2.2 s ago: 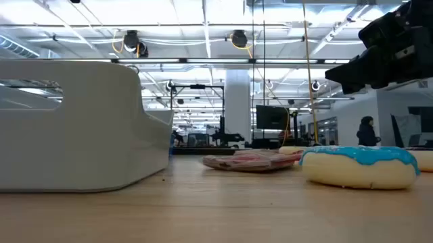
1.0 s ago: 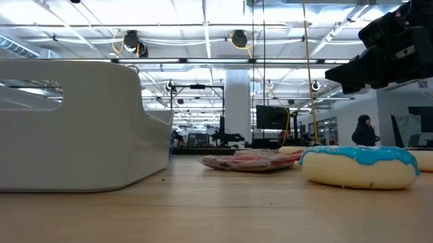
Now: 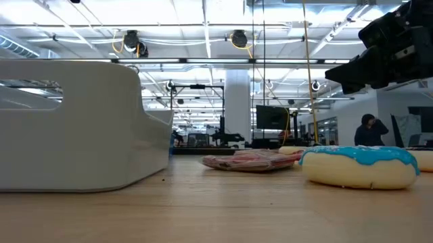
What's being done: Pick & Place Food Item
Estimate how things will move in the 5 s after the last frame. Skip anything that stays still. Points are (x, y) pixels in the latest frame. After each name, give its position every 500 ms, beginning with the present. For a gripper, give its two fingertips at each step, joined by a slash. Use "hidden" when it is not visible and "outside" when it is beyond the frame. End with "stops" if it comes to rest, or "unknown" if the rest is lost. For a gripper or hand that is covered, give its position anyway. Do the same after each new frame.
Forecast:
robot's left gripper: outside outside outside outside outside outside outside (118, 17)/(117, 16) (103, 33)/(102, 31) (99, 40)/(97, 39) (99, 39)/(98, 38)
robot's right gripper: (330, 87)/(330, 87) (330, 87)/(330, 87) (330, 87)/(330, 87) (325, 43)/(325, 43) (327, 25)/(326, 26) (325, 10)/(320, 19) (323, 14)/(312, 31) (323, 14)/(312, 30) (322, 29)/(312, 44) (335, 98)/(342, 98) (357, 147)/(365, 139)

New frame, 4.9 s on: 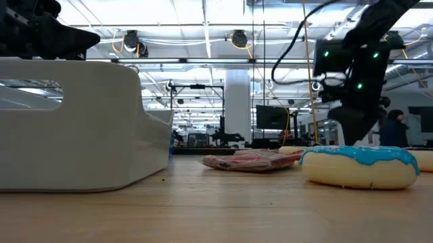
red popcorn packet: hidden hidden (375, 148) (346, 116) (310, 77) (274, 38) (276, 34) (283, 28) (286, 27) (279, 26) (235, 26)
robot's left gripper: (99, 39)/(98, 38) (99, 39)/(98, 38) (99, 39)/(98, 38) (99, 33)/(98, 32) (107, 31)/(106, 29) (121, 37)/(120, 33) (154, 18)/(146, 1) outside outside outside outside
robot's right gripper: (354, 141)/(362, 134) (357, 153)/(365, 148) (360, 148)/(360, 148) (309, 100)/(309, 100) (272, 36)/(272, 36) outside outside outside outside outside outside

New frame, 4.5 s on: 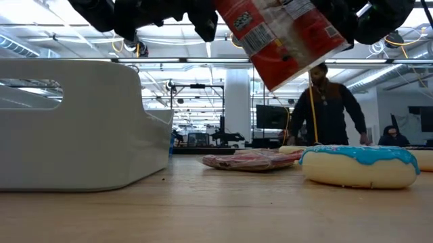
white plastic bin: (80, 126) (80, 126) (80, 126) (87, 126) (103, 128) (108, 127) (99, 127) stops
red popcorn packet: (279, 26) (235, 26) (190, 26) (152, 37) (126, 59) (110, 60) (110, 88) hidden hidden hidden hidden
robot's left gripper: outside outside outside outside (125, 24)/(124, 23) (110, 11)/(110, 10) (109, 80)/(103, 77) (103, 85)/(87, 70) outside outside (120, 20)/(108, 4)
robot's right gripper: outside outside outside outside outside outside outside outside (262, 8)/(252, 20) (268, 115)/(269, 115) (257, 129)/(256, 128)

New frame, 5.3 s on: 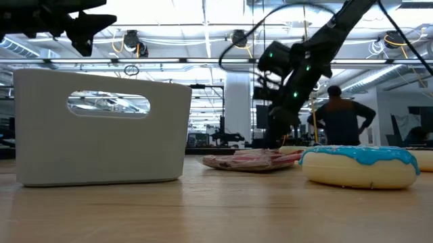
red popcorn packet: (258, 154) (258, 154) (258, 153) (246, 118) (235, 84) (226, 71) (223, 65) (223, 62) (223, 62) (223, 63) (209, 43)
robot's left gripper: (117, 17)/(106, 1) (117, 20)/(107, 4) (117, 20)/(107, 4) (117, 19)/(107, 2) (119, 15)/outside (149, 26)/(147, 10) (197, 14)/(204, 2) (215, 29)/(226, 20) (221, 31)/(228, 21) (225, 27)/(226, 24) (214, 2)/(214, 2)
robot's right gripper: (266, 145)/(266, 142) (273, 154)/(272, 149) (273, 152)/(273, 152) (257, 105)/(257, 105) (256, 56)/(256, 56) (249, 46)/(249, 46) (247, 37)/(247, 37) (246, 34)/(246, 34) (246, 34)/(246, 34) (246, 34)/(246, 34) (251, 33)/(251, 34)

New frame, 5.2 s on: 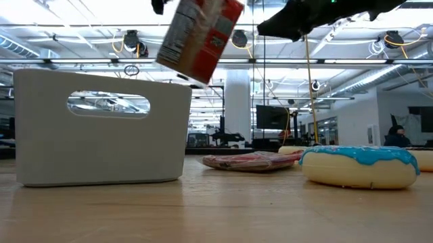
white plastic bin: (101, 128) (101, 128) (101, 128) (101, 128) (96, 127) (88, 127) (81, 127) stops
red popcorn packet: (202, 34) (164, 14) (135, 22) (131, 38) (130, 37) (128, 32) (127, 33) (131, 54) (136, 76) (140, 90) (140, 93)
robot's left gripper: outside outside outside outside outside outside outside outside (133, 22)/(133, 22) (138, 45)/(137, 43) (136, 49)/(133, 42)
robot's right gripper: (260, 28)/(260, 31) (279, 21)/(278, 26) (284, 31)/(283, 36) stops

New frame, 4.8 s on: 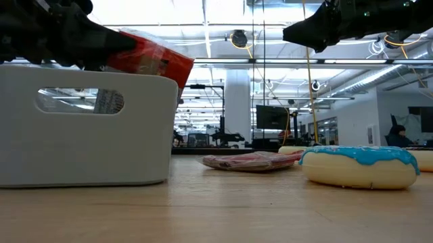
red popcorn packet: (252, 162) (252, 162) (252, 162) (252, 162) (252, 162) (252, 162) (250, 154) (247, 145) (248, 118) (251, 87) (254, 81)
robot's left gripper: (135, 44)/(134, 42) (134, 55)/(122, 33) (131, 40)/outside outside (153, 16)/outside (156, 27)/outside (157, 30)/(146, 3) (157, 32)/(147, 4) (163, 39)/(160, 14) (211, 27)/(212, 4) (250, 33)/(255, 13)
robot's right gripper: (284, 31)/(283, 36) (284, 31)/(283, 36) (284, 32)/(283, 36) (283, 43)/(281, 48) (292, 128)/(296, 136) (293, 140)/(297, 156) (293, 145)/(294, 156) (279, 130)/(279, 130) (271, 50)/(271, 50) (280, 39)/(280, 39) (284, 34)/(284, 34)

